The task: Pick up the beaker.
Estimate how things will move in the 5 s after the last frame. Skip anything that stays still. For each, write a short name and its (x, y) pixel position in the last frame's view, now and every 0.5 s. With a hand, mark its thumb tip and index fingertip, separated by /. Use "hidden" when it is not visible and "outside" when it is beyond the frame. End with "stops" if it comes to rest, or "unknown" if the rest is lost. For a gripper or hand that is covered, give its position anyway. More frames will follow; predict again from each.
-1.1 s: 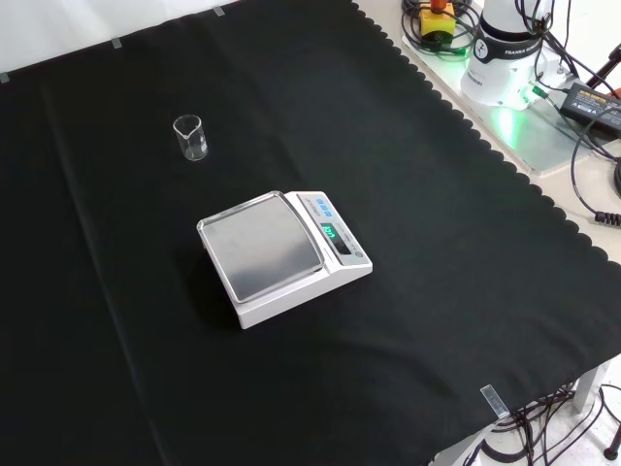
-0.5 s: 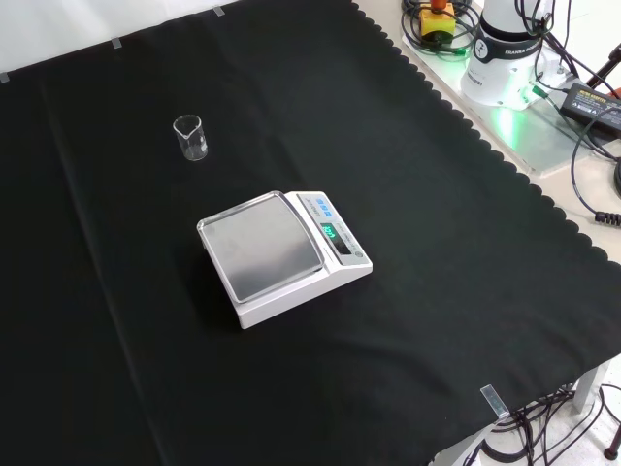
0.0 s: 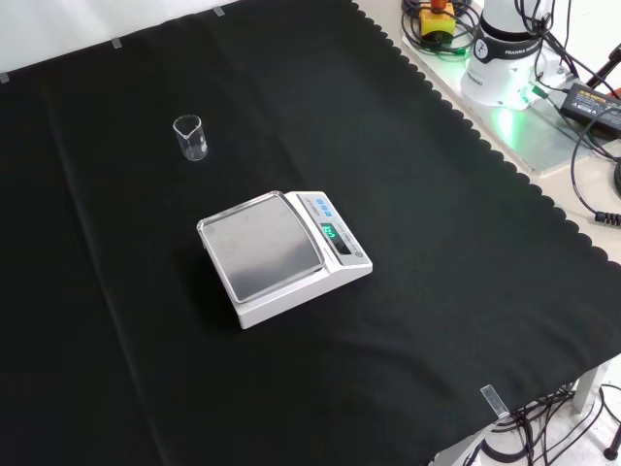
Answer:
white five-fingered robot hand: outside outside (268, 27)/(183, 5) (233, 53)/(155, 29) (199, 79)/(127, 53) (203, 93)/(136, 69) (215, 108)/(151, 87) (223, 142)/(156, 120) (203, 149)/(138, 123) (201, 141)/(137, 118) (213, 141)/(149, 123)

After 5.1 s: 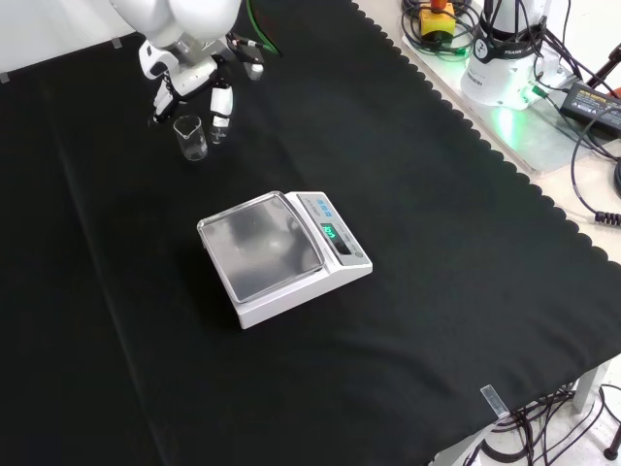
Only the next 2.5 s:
white five-fingered robot hand: (216, 142)/(151, 125) (224, 149)/(171, 140) (219, 145)/(174, 139) (214, 142)/(178, 139) (214, 139)/(178, 136) (216, 133)/(179, 131)

